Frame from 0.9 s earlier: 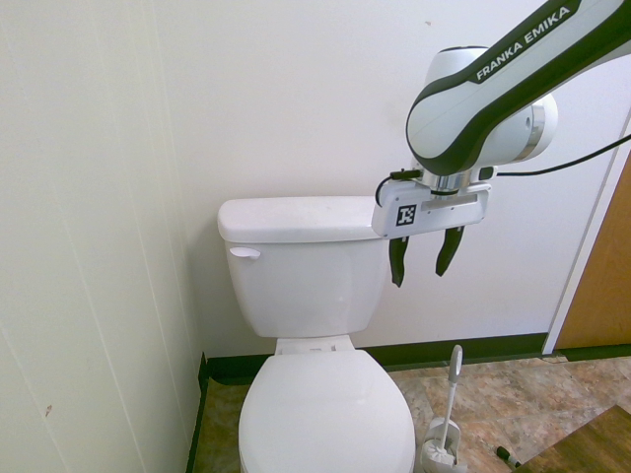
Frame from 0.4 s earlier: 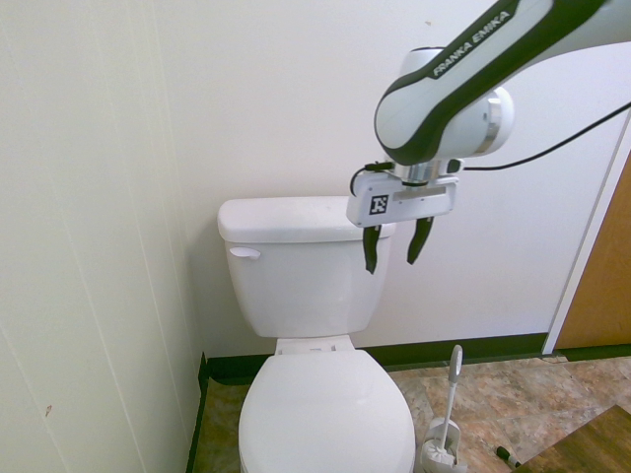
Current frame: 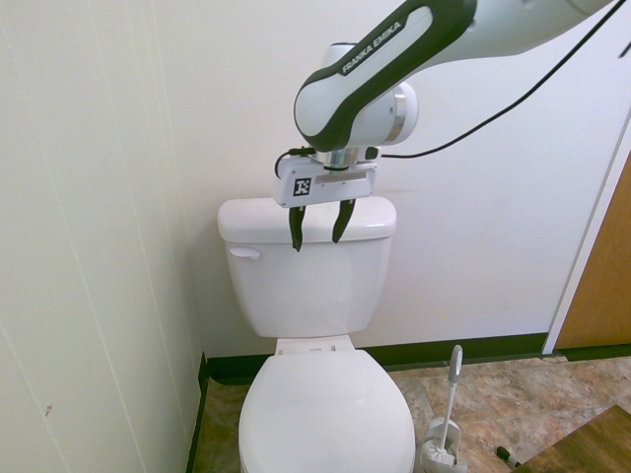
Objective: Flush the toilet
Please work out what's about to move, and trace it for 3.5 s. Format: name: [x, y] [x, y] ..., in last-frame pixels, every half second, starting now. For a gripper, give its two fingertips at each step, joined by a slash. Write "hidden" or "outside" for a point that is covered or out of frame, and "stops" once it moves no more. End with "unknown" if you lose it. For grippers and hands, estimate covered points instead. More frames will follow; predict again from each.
robot gripper: [298, 250]/[335, 242] [252, 253]/[286, 245] [239, 245]/[265, 239] [242, 245]/[256, 242] [241, 248]/[244, 248] [241, 260]/[244, 259] [239, 263]/[241, 262] [236, 252]/[238, 251]

